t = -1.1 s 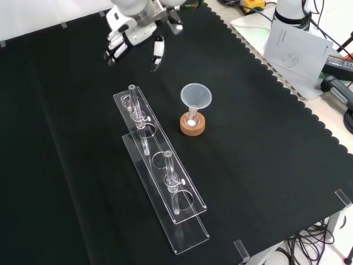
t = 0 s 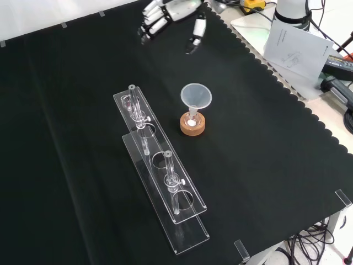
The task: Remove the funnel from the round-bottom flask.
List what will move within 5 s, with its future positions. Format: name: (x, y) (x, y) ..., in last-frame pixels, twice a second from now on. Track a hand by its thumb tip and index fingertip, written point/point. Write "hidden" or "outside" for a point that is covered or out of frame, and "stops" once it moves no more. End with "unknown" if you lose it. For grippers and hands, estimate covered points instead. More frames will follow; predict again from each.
white five-fingered robot hand: (188, 52)/(144, 43) (212, 62)/(164, 53) (229, 72)/(179, 66) (234, 84)/(185, 81) (233, 95)/(186, 95) (232, 99)/(184, 100) (229, 102)/(182, 105) (225, 105)/(179, 108) (221, 105)/(177, 110) (217, 104)/(178, 109) (216, 102)/(178, 104)

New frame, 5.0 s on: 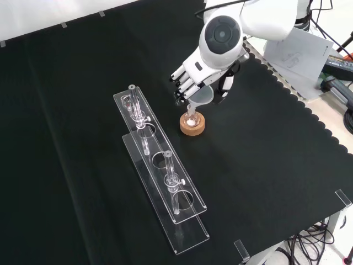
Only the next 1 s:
translucent plastic funnel: (199, 96) (199, 86) (201, 72)
white five-fingered robot hand: (216, 102)/(178, 104) (216, 93)/(177, 93) (218, 80)/(178, 77)

